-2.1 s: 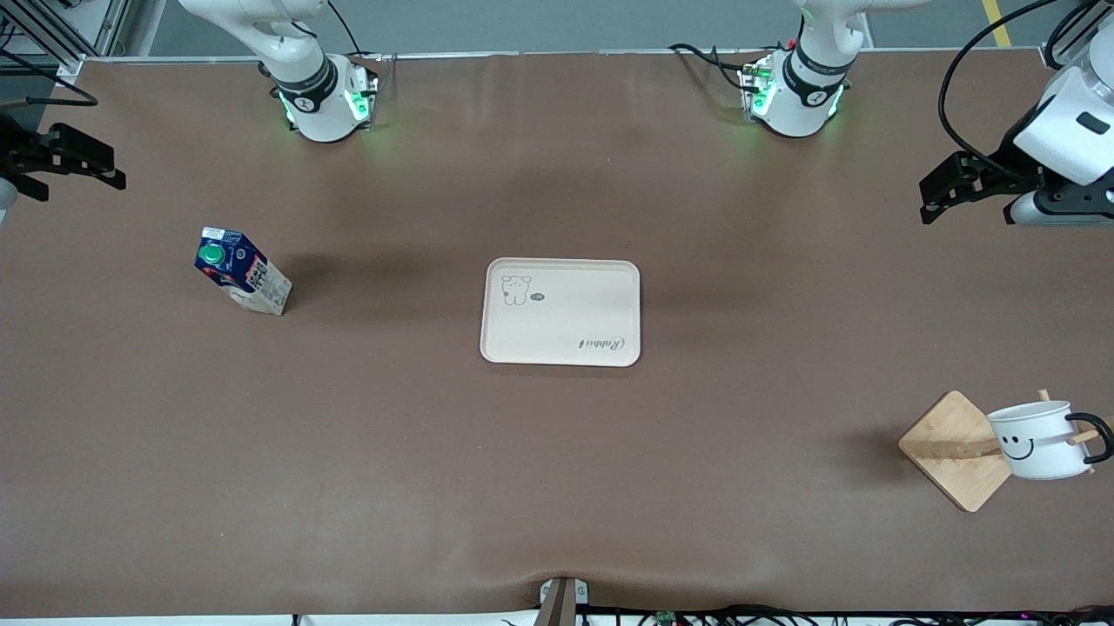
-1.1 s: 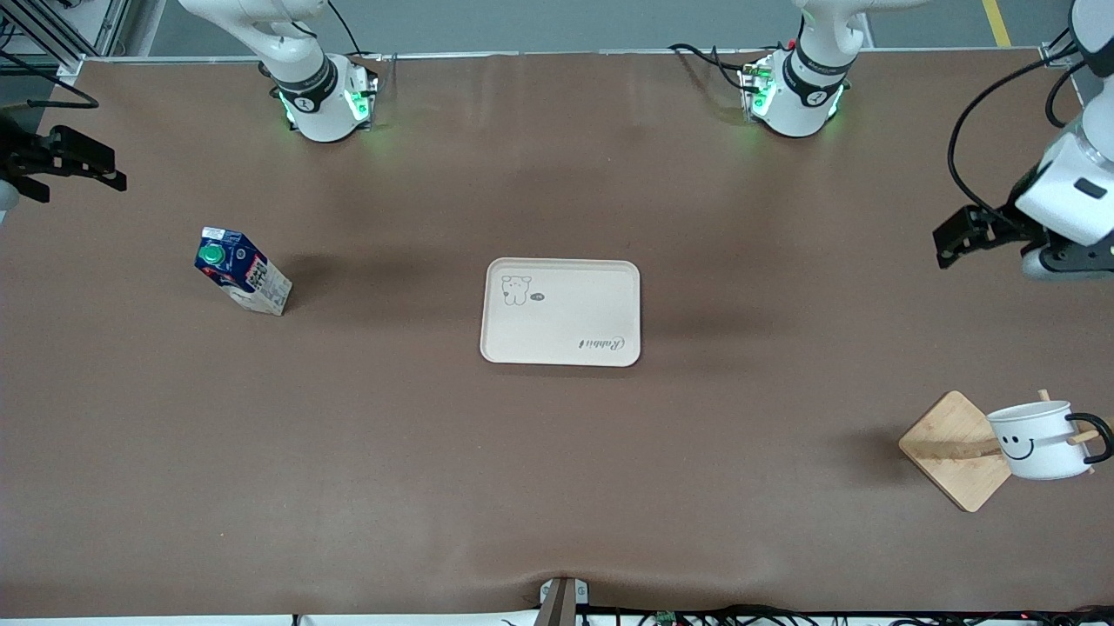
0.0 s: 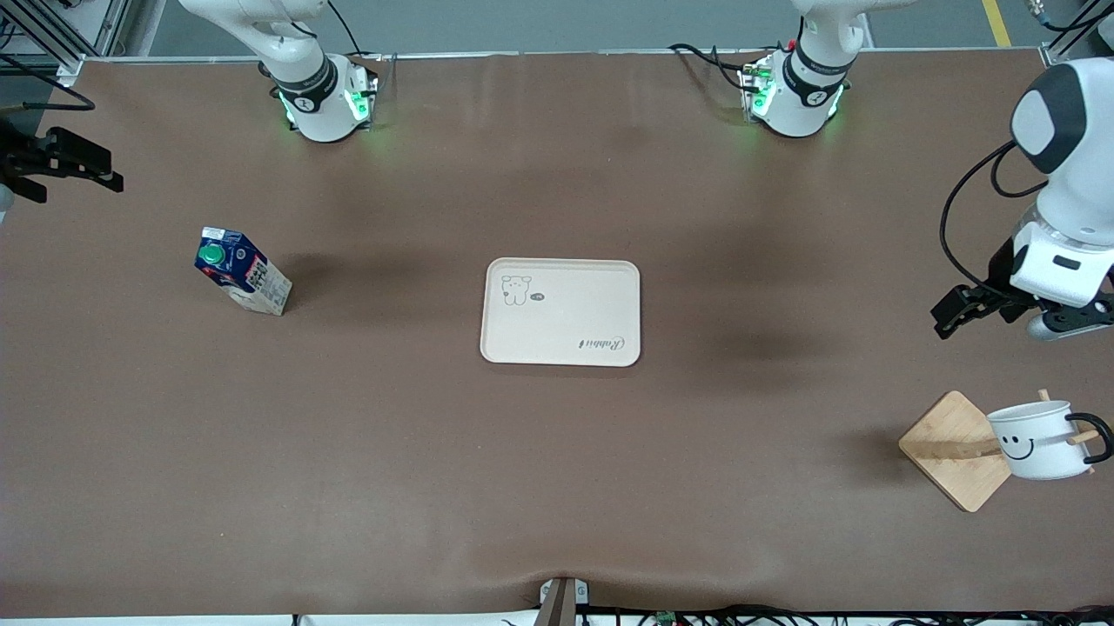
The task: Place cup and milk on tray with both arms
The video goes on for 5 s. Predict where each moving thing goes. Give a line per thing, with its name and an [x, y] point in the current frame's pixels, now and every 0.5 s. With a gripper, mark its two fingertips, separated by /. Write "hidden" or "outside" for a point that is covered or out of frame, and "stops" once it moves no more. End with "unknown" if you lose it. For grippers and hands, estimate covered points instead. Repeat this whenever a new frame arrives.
white smiley mug: [1041, 440] [1041, 440] [1041, 440] [1041, 440] [1041, 440] [1041, 441] [1042, 442] [1043, 443] [958, 409] [813, 365] [690, 323]
robot's left gripper: [942, 335]/[1001, 320] [953, 361]/[1005, 344] [965, 402]/[1015, 386] [981, 420]/[1029, 407] [992, 438]/[1030, 428] [1004, 448]/[1020, 444] [1010, 451]/[1014, 450] [999, 446]/[1004, 445] [916, 403]/[921, 403] [776, 348]/[781, 349] [650, 305]/[654, 305]
robot's right gripper: [49, 196]/[120, 185] [48, 196]/[119, 186] [43, 198]/[114, 189] [31, 213]/[105, 204] [30, 219]/[103, 210] [30, 219]/[103, 210] [30, 219]/[103, 210] [31, 221]/[104, 212] [54, 251]/[121, 246] [82, 266]/[143, 260] [141, 273]/[196, 269]

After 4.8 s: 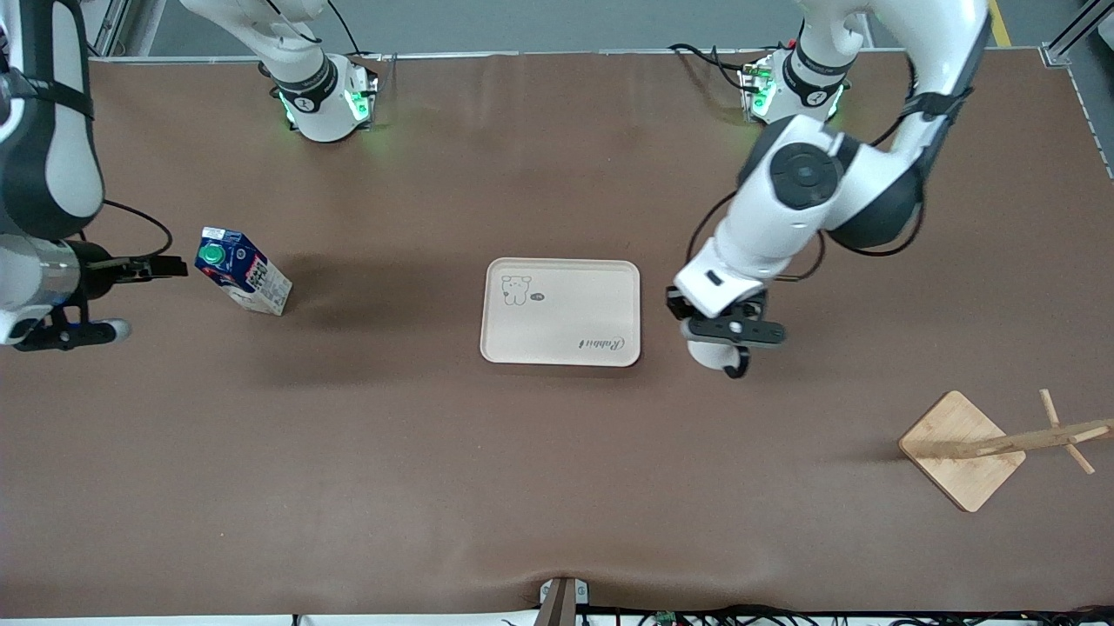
white smiley mug: [715, 344] [652, 290] [620, 288] [612, 289] stops
blue and white milk carton: [244, 271] [244, 271] [244, 271] [244, 271] [265, 263] [290, 252] [314, 242] [386, 267] [438, 285] [468, 287] [485, 285]
robot's left gripper: [689, 324]/[694, 324] [613, 281]/[616, 281] [592, 278]/[595, 279] [581, 278]/[584, 279] [565, 282]/[594, 286] [586, 290]/[640, 291] [725, 324]/[784, 310] [847, 345]/[904, 321] [988, 343]/[1049, 322] [983, 322]/[1050, 304] [932, 280]/[1005, 267]
robot's right gripper: [125, 275]/[182, 269] [161, 270]/[211, 269] [177, 250]/[225, 255] [198, 253]/[243, 258] [201, 241]/[238, 245] [224, 214]/[262, 216] [278, 231]/[313, 231] [370, 267]/[405, 273] [410, 271]/[445, 276] [445, 275]/[481, 281] [459, 273]/[495, 278]

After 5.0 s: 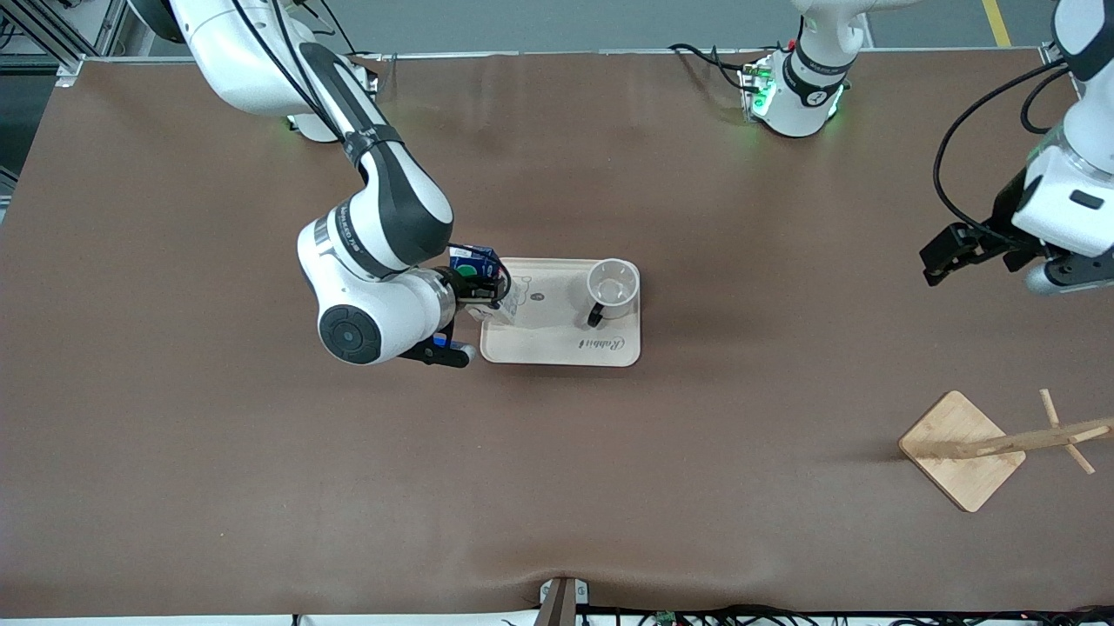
blue and white milk carton: [486, 285] [492, 284] [499, 283] [505, 282] [508, 282] [510, 282] stops
robot's left gripper: [931, 279]/[1004, 266] [920, 255]/[993, 249] stops
robot's right gripper: [460, 273]/[495, 278] [467, 271]/[502, 272] [481, 269]/[516, 268] [483, 273]/[517, 272] [482, 273]/[521, 272] [475, 276]/[524, 275] [473, 278]/[522, 278] [474, 278]/[522, 278] [480, 277]/[528, 276] stops

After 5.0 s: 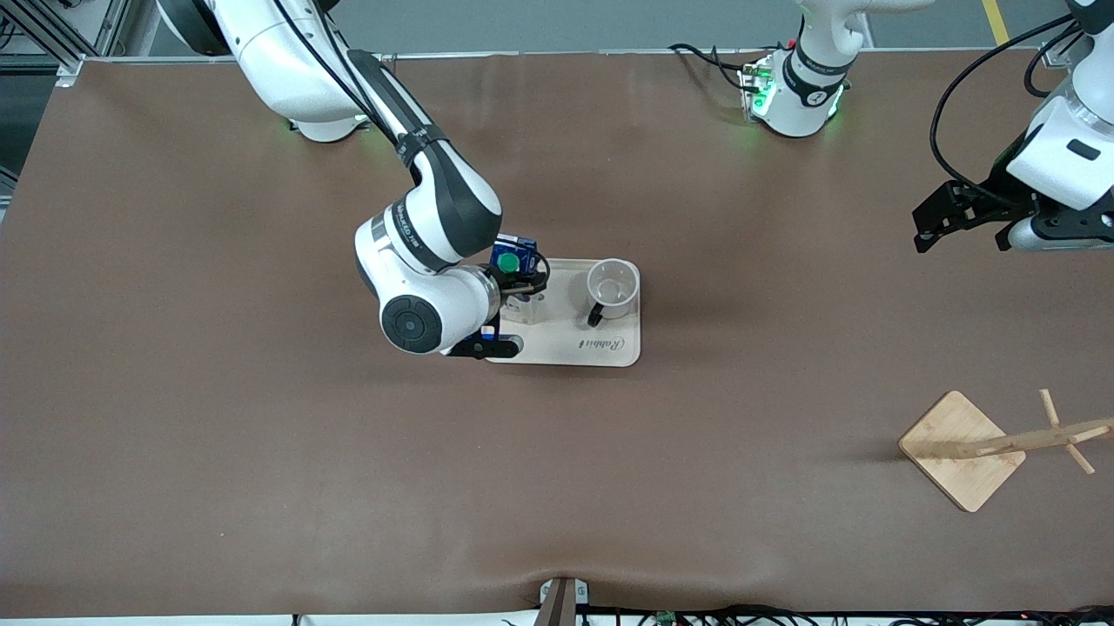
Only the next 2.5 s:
robot's left gripper: [921, 247]/[995, 245] [922, 243]/[997, 241] [923, 241]/[998, 239] [920, 234]/[994, 232] [920, 230]/[994, 227] [915, 225]/[989, 223]
robot's right gripper: [486, 276]/[534, 275] [454, 292]/[504, 294] [351, 305]/[401, 316] [186, 265]/[250, 272] [72, 207]/[139, 213] [63, 189]/[132, 188]

